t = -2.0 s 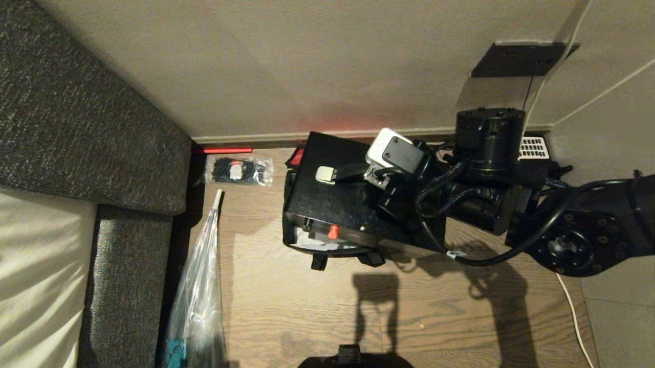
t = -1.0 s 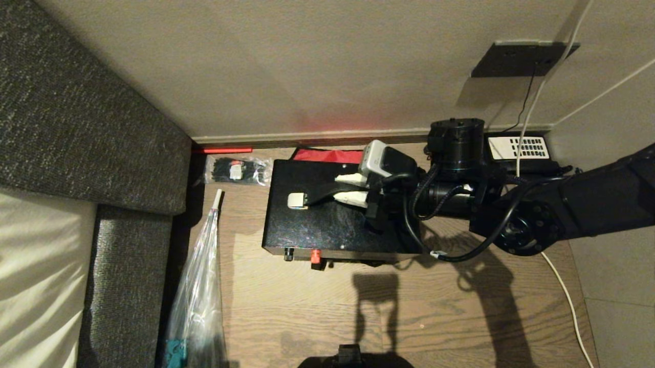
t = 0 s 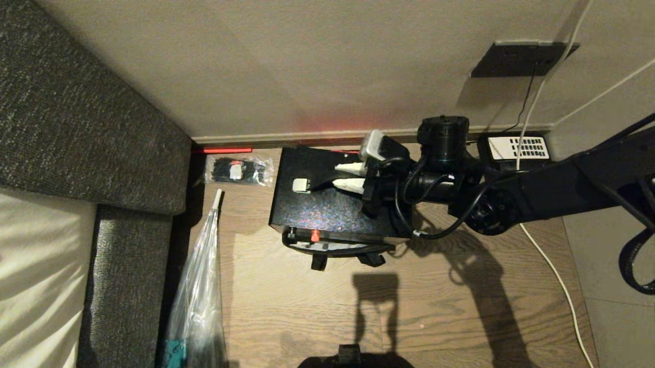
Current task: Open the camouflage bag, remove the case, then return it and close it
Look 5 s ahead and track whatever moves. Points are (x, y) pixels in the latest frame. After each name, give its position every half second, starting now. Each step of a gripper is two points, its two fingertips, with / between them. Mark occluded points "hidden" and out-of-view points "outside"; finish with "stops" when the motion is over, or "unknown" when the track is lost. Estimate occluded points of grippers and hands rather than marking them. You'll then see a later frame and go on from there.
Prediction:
black case with strap handle: (341, 197) (342, 200) (341, 194) (341, 193) (346, 196) (349, 198) (352, 199) (355, 197) (357, 204) (356, 208) (350, 210)
robot's right gripper: (324, 178)/(327, 170) (328, 181)/(331, 173) (326, 172)/(329, 164) (325, 174)/(328, 167) (336, 177)/(338, 170) (339, 184)/(341, 177) (340, 179)/(343, 172) (344, 176)/(346, 168) (345, 187)/(347, 180) (343, 193)/(345, 185) (333, 192)/(335, 184)

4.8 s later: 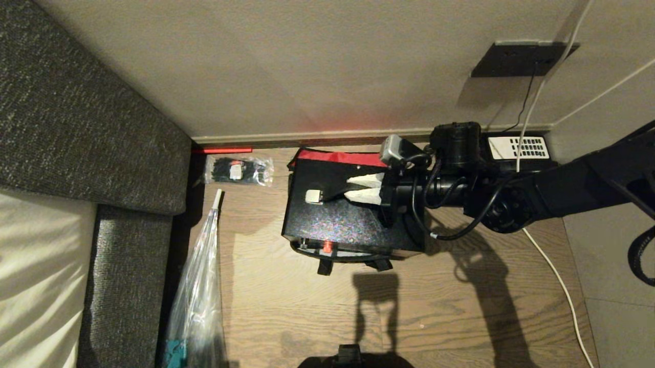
black case with strap handle: (354, 210) (344, 210) (343, 211) (345, 205) (347, 213) (348, 227) (349, 234) (350, 239) stops
camouflage bag with red lining: (349, 206) (348, 208) (347, 209) (346, 208) (347, 214) (349, 221) (350, 226) (351, 229) stops
robot's right gripper: (338, 193)/(340, 185) (327, 195)/(329, 187) (327, 199)/(329, 191) (334, 186)/(336, 178) (334, 185)/(336, 177) (335, 216)/(337, 209) (338, 224)/(340, 217) (338, 228)/(339, 221) (340, 232)/(342, 225) (341, 235)/(343, 229) (344, 237)/(346, 231)

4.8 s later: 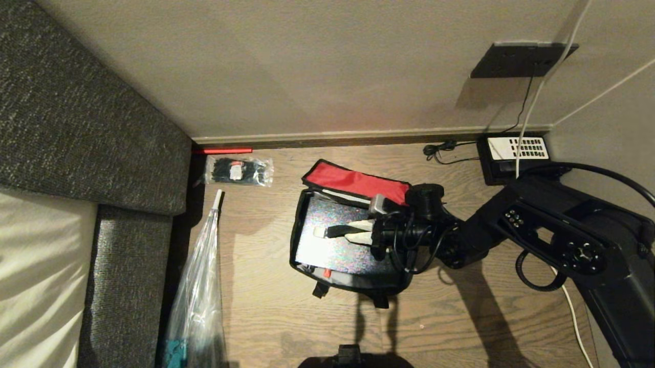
robot's right gripper: (343, 236)/(344, 230) (344, 245)/(349, 227) (354, 263)/(361, 232) (414, 268)/(420, 243) (587, 294)/(588, 294) outside outside outside outside outside outside

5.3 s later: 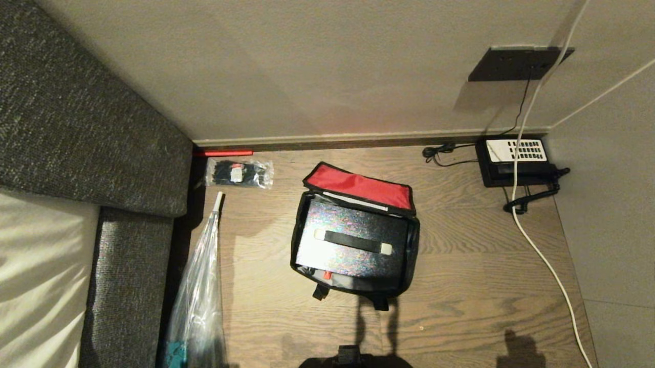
black case with strap handle: (352, 245) (354, 276) (354, 276) (354, 270) (356, 265) stops
camouflage bag with red lining: (354, 234) (357, 263) (357, 263) (359, 254) (362, 245) (364, 238) stops
robot's right gripper: outside outside outside outside outside outside outside outside outside (514, 207)/(515, 208) (462, 187)/(462, 190)

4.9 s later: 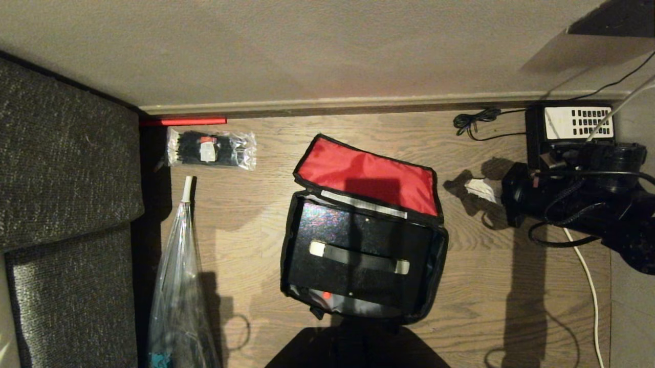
camouflage bag with red lining: (364, 237) (364, 237) (364, 237) (364, 237) (364, 237) (364, 237) (364, 237) (366, 239) (369, 232) (372, 224) (372, 225)
robot's right gripper: (466, 186)/(466, 186) (446, 179)/(451, 200) (433, 177)/(440, 204) (414, 172)/(422, 197) (414, 172)/(424, 195) (417, 175)/(422, 186) (421, 182)/(421, 183) (423, 184)/(424, 185) (426, 184)/(426, 185) (435, 191)/(434, 191) (442, 218)/(442, 218)

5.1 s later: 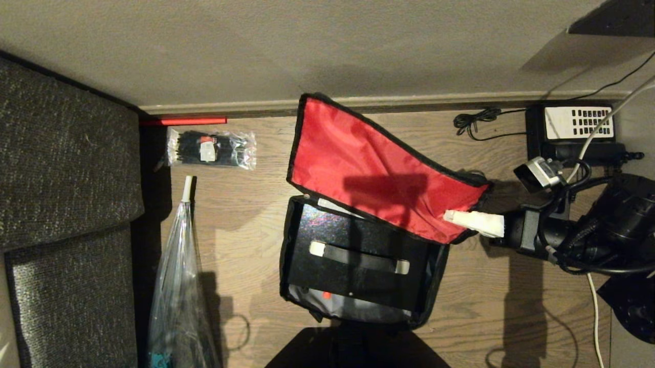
camouflage bag with red lining: (372, 225) (372, 231) (372, 235) (370, 240) (360, 254) (354, 257) stops
robot's right gripper: (443, 221)/(443, 222) (448, 241)/(448, 241) (449, 243)/(447, 243) (457, 248)/(444, 247) (483, 277)/(455, 276) (504, 296)/(468, 296) (503, 283)/(466, 284) (493, 279)/(480, 280) (539, 268)/(539, 268) (630, 367)/(632, 366) outside

